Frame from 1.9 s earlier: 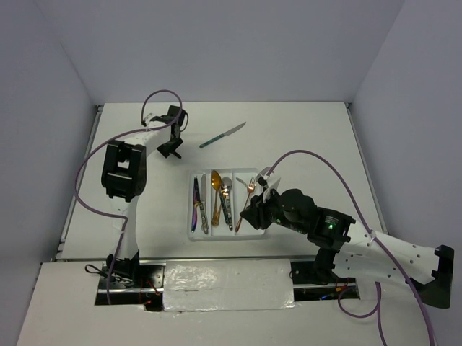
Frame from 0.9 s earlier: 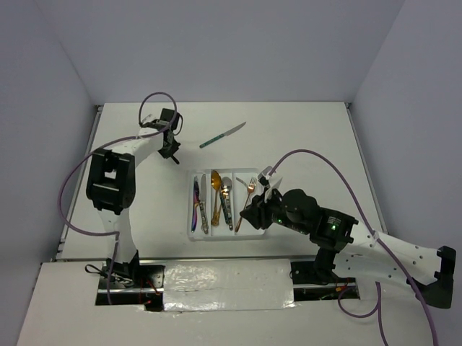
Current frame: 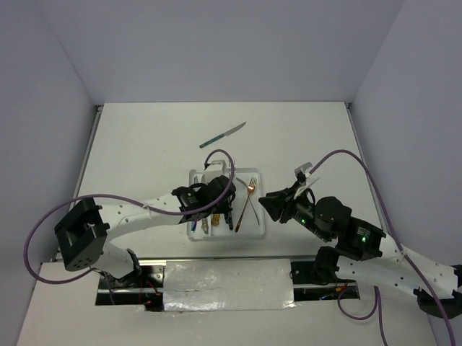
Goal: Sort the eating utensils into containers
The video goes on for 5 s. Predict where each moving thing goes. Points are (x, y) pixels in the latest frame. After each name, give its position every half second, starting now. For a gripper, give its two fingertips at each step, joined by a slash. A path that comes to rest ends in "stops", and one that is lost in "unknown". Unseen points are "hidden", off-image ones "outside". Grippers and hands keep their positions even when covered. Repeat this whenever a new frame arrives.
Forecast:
black-handled fork: (230, 197) (241, 200) (249, 203) stops
robot's left gripper: (227, 202)/(229, 202) (240, 207)/(242, 207) (246, 217)/(249, 217) (241, 212)/(257, 213) (235, 157)/(257, 165) (216, 129)/(233, 139) (211, 128)/(220, 136) (207, 133)/(215, 142) (203, 133)/(211, 141) (204, 136)/(212, 144) (205, 137)/(213, 145)
robot's right gripper: (259, 198)/(265, 194) (259, 198)/(266, 194) (260, 199)/(266, 195) (260, 200)/(266, 195) (261, 201)/(267, 196) (262, 203)/(267, 198) (262, 204)/(267, 199) (263, 206)/(268, 200) (258, 208)/(263, 202) (258, 209)/(263, 204) (259, 212)/(263, 206)

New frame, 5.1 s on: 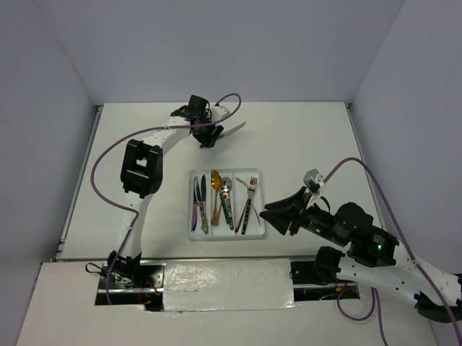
green-handled knife: (224, 135) (224, 135) (224, 135) (224, 133) (219, 128) (209, 133) (202, 161) (198, 185) (197, 190) (200, 196) (201, 201)
robot's left gripper: (205, 137)/(213, 146) (205, 140)/(214, 148) (207, 143)/(213, 149) (210, 145)/(211, 146) (207, 137)/(209, 138) (199, 149)/(201, 149) (202, 199)/(204, 199) (194, 208)/(197, 208) (195, 212)/(197, 211) (197, 216)/(199, 216) (196, 221)/(200, 221)
robot's right gripper: (259, 212)/(263, 206) (260, 214)/(263, 208) (261, 215)/(265, 209) (265, 218)/(268, 211) (265, 218)/(268, 211) (264, 216)/(267, 209) (268, 215)/(271, 208) stops

